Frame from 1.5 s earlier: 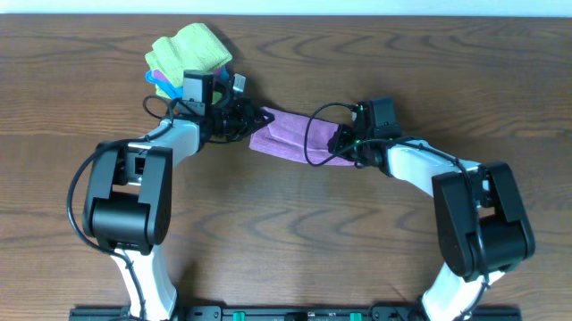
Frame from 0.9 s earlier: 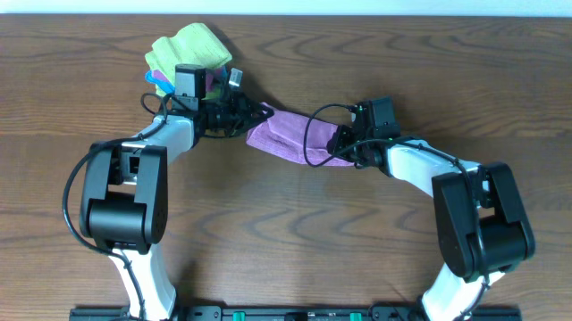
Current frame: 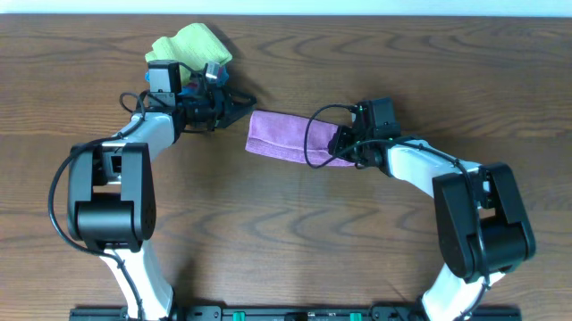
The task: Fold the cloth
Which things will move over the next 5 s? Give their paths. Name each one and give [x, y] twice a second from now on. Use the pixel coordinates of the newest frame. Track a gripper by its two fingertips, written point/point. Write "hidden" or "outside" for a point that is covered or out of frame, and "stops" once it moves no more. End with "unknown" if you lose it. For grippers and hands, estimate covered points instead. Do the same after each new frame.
robot's left gripper: [252, 106]/[256, 99] [241, 129]/[251, 119] [250, 105]/[251, 105] [254, 120]/[255, 120] [272, 120]/[273, 120] [274, 132]/[275, 132] [272, 138]/[273, 138] [275, 143]/[276, 143] [275, 147]/[275, 147] stops
robot's right gripper: [330, 145]/[330, 145] [327, 125]/[347, 128] [362, 135]/[386, 143] [367, 163]/[393, 172] [366, 181]/[387, 193] [368, 171]/[388, 184] [365, 161]/[384, 176] [351, 154]/[369, 166] [348, 146]/[355, 149] [352, 133]/[352, 133] [325, 128]/[325, 128]

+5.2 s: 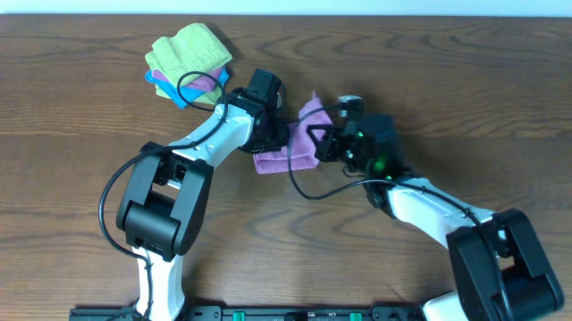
purple cloth: [290, 142] [285, 144] [279, 146] [273, 148] [268, 151] [262, 154] [258, 157] stops
robot's left gripper: [280, 144]/[280, 144] [276, 145]/[276, 145] [247, 125]/[248, 125] [223, 110]/[224, 110] [218, 107]/[218, 107] [212, 104]/[213, 104] [203, 103]/[204, 102] [199, 102]/[207, 99] [179, 97]/[216, 81] [185, 100]/[222, 83] [193, 109]/[227, 91]
robot's right gripper: [306, 128]/[306, 128] [289, 133]/[289, 133] [287, 138]/[287, 138] [267, 141]/[267, 141] [253, 157]/[263, 153] [240, 167]/[253, 160] [234, 177]/[246, 168] [231, 183]/[245, 173] [237, 172]/[259, 155] [309, 153]/[341, 140] [350, 152]/[385, 135]

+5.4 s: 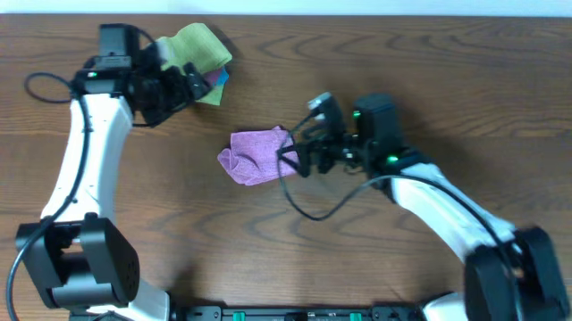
robot's left gripper: [174, 108]/[206, 87] [152, 109]/[181, 83] [152, 108]/[181, 83] [152, 108]/[181, 83] [152, 103]/[181, 78] [155, 103]/[183, 79] [151, 124]/[184, 103] [157, 145]/[191, 123] [194, 168]/[221, 147] [221, 186]/[242, 162] [236, 185]/[258, 160]
robot's right gripper: [274, 154]/[298, 137] [237, 175]/[255, 162] [230, 178]/[248, 169] [213, 189]/[229, 176] [215, 186]/[229, 172] [264, 174]/[290, 160] [340, 172]/[378, 157] [380, 205]/[423, 200] [385, 206]/[428, 206] stops

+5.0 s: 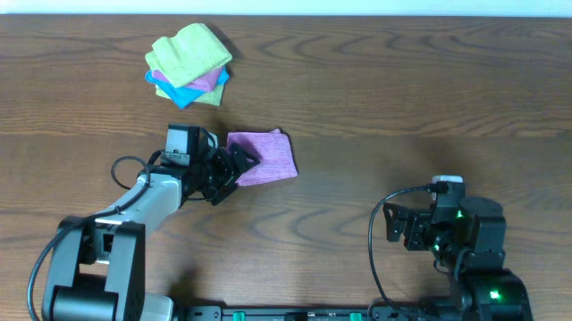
purple cloth: [258, 158] [260, 157] [266, 150] [269, 119] [246, 41] [217, 16] [201, 24] [197, 34] [194, 46] stops
robot's left gripper: [236, 185]/[258, 160] [239, 182]/[262, 157] [253, 171]/[261, 162] [269, 131]/[269, 130] [227, 19]/[227, 18] [208, 17]/[208, 16] [197, 23]/[197, 23] [191, 42]/[192, 42] [185, 61]/[186, 60] [174, 65]/[188, 58] [164, 68]/[180, 60]

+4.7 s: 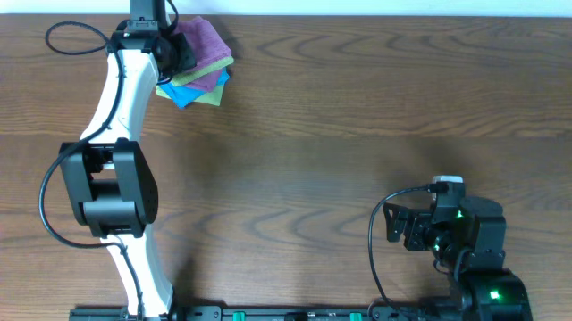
robot's left gripper: [171, 65]/[187, 58] [162, 70]/[178, 63] [157, 71]/[180, 63] [152, 74]/[178, 66] [141, 68]/[172, 59] [137, 55]/[165, 47] [159, 17]/[160, 17] [176, 37]/[176, 37] [181, 53]/[181, 53] [177, 57]/[179, 56] [161, 41]/[187, 29]

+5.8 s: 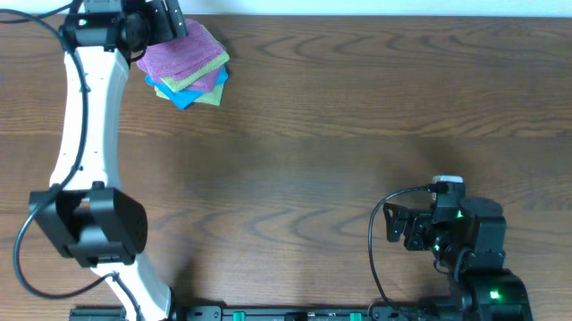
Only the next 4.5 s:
robot's left gripper: [136, 30]/[179, 17] [122, 46]/[169, 35] [120, 89]/[169, 79] [119, 137]/[169, 127] [133, 201]/[180, 193] [143, 224]/[188, 221] [141, 232]/[186, 232] [138, 234]/[183, 230] [133, 236]/[178, 229] [133, 236]/[178, 228]

